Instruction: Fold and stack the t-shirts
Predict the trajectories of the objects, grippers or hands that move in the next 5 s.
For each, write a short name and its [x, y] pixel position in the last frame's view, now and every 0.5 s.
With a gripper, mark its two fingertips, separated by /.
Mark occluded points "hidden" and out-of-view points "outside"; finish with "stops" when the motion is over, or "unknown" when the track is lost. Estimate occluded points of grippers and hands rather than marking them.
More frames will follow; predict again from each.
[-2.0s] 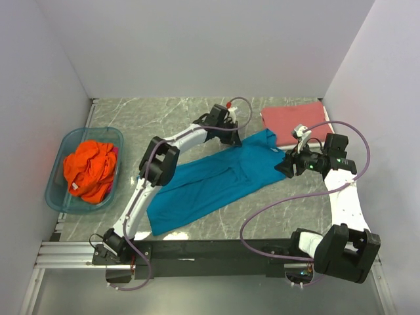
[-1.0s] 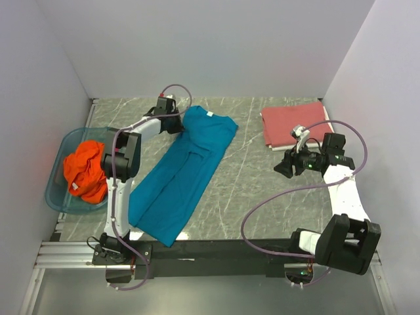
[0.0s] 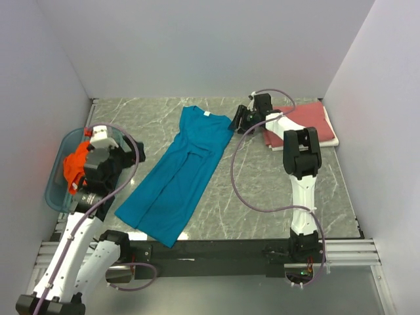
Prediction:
teal t-shirt: [180, 176] [186, 170] [198, 159] [200, 157] [200, 157] [200, 157] [201, 157] [210, 165] stops
robot's left gripper: [118, 148]/[141, 142] [117, 153]/[140, 148] [118, 154]/[141, 149] [123, 156]/[145, 151] [128, 162]/[149, 157] [126, 160]/[147, 155] [125, 160]/[147, 155] [148, 170]/[165, 165] [173, 165]/[187, 160] [191, 137]/[198, 135] [190, 132]/[190, 132]
robot's right gripper: [228, 128]/[236, 132] [230, 128]/[230, 128] [242, 99]/[242, 99] [244, 113]/[254, 116] [222, 187]/[220, 168] [211, 224]/[201, 212] [201, 213]/[201, 213] [229, 225]/[229, 225] [244, 213]/[241, 201] [261, 165]/[268, 155] [259, 166]/[266, 157]

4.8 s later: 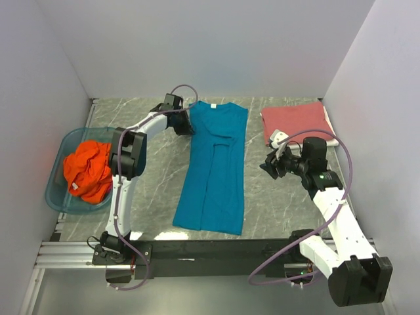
teal t-shirt: [214, 169] [207, 164] stops
robot's left gripper: [193, 134]/[193, 134] [177, 133]/[182, 131] [151, 121]/[164, 118] [137, 145]/[160, 155] [172, 162]/[186, 182] [161, 165]/[178, 186] [153, 164]/[173, 180] [176, 178]/[187, 199] [184, 201]/[183, 223] [182, 208]/[178, 229] [182, 213]/[179, 227]
robot's right gripper: [260, 165]/[266, 156] [258, 169]/[264, 161] [245, 163]/[250, 155] [236, 181]/[239, 165] [235, 197]/[232, 182] [226, 225]/[219, 212] [217, 227]/[211, 219] [240, 229]/[234, 220] [240, 223]/[235, 213] [239, 223]/[234, 213] [235, 227]/[229, 218]

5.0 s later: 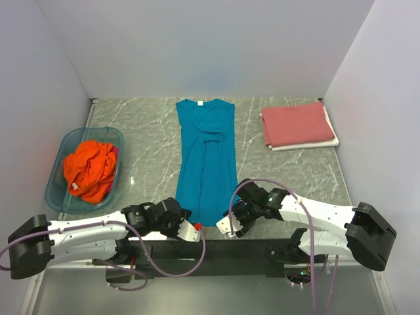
teal t-shirt: [207, 164] [207, 164] [207, 164] [207, 164] [207, 164] [207, 164] [207, 157] [207, 151] [207, 143] [207, 139] [207, 138]
robot's left gripper: [182, 213]/[179, 227] [180, 218]/[179, 221] [180, 219]/[180, 220] [180, 218]/[180, 220] [183, 219]/[180, 228] [186, 221]/[186, 221] [184, 221]/[184, 221] [182, 196]/[182, 196] [185, 147]/[185, 147] [189, 135]/[189, 135] [188, 134]/[188, 134]
robot's right gripper: [235, 227]/[229, 218] [234, 227]/[228, 218] [235, 231]/[228, 222] [233, 229]/[227, 221] [232, 228]/[227, 220] [232, 226]/[228, 220] [231, 223]/[231, 223] [230, 190]/[230, 190] [227, 156]/[227, 156] [229, 138]/[229, 138] [228, 136]/[228, 136]

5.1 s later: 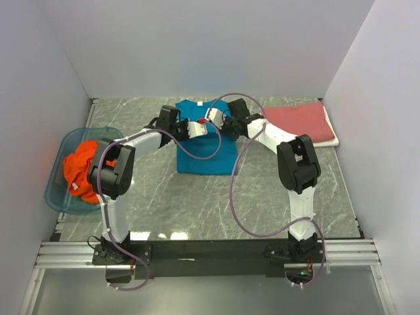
teal t-shirt: [207, 138] [207, 137] [207, 137] [207, 137] [207, 137] [207, 137] [207, 141] [208, 155] [208, 161] [207, 157] [207, 154]
robot's left gripper: [188, 133]/[188, 133] [186, 124]/[189, 136] [165, 112]/[175, 130] [181, 154]/[183, 172] [183, 159]/[184, 173] [182, 164]/[182, 165] [180, 166]/[180, 166] [184, 192]/[184, 192] [183, 202]/[183, 202] [176, 177]/[176, 177] [173, 149]/[173, 149]
robot's right gripper: [227, 135]/[227, 135] [227, 134]/[229, 131] [240, 132]/[244, 124] [233, 175]/[231, 163] [230, 177]/[228, 166] [229, 171]/[229, 168] [231, 175]/[231, 175] [239, 188]/[239, 188] [244, 194]/[244, 194] [239, 170]/[239, 170] [234, 145]/[234, 145]

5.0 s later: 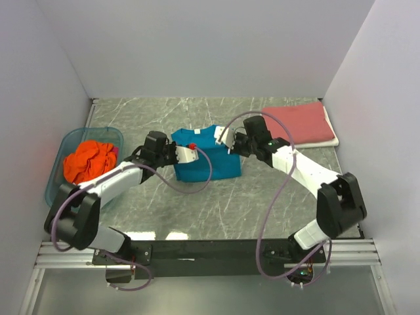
robot's left gripper: [173, 151]/[173, 151] [175, 133]/[175, 133] [173, 130]/[173, 130] [170, 124]/[173, 130] [138, 102]/[160, 107] [141, 141]/[162, 143] [160, 154]/[174, 153] [161, 157]/[176, 155] [161, 157]/[176, 155] [163, 158]/[177, 156] [167, 159]/[179, 157]
robot's right gripper: [234, 146]/[234, 146] [233, 130]/[233, 130] [230, 126]/[230, 126] [228, 128]/[232, 122] [234, 123]/[244, 116] [228, 138]/[237, 137] [230, 148]/[237, 148] [230, 150]/[237, 150] [234, 153]/[234, 153] [235, 156]/[235, 156] [237, 170]/[239, 170]

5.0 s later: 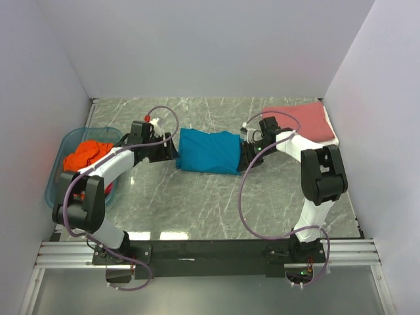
robot's left gripper: [167, 158]/[179, 157] [172, 132]/[185, 130] [174, 131]/[187, 128] [180, 134]/[188, 132] [185, 134]/[188, 133] [186, 131]/[187, 131] [184, 135]/[185, 135] [184, 140]/[184, 140] [185, 132]/[185, 132] [185, 133]/[185, 132] [165, 123]/[179, 118]
robot's right gripper: [237, 170]/[240, 170] [240, 134]/[247, 133] [236, 134]/[242, 134] [234, 134]/[240, 135] [234, 137]/[235, 137] [235, 130]/[235, 130] [242, 142]/[242, 142] [244, 142]/[244, 142] [241, 129]/[241, 129] [241, 128]/[241, 128] [239, 127]/[249, 126]

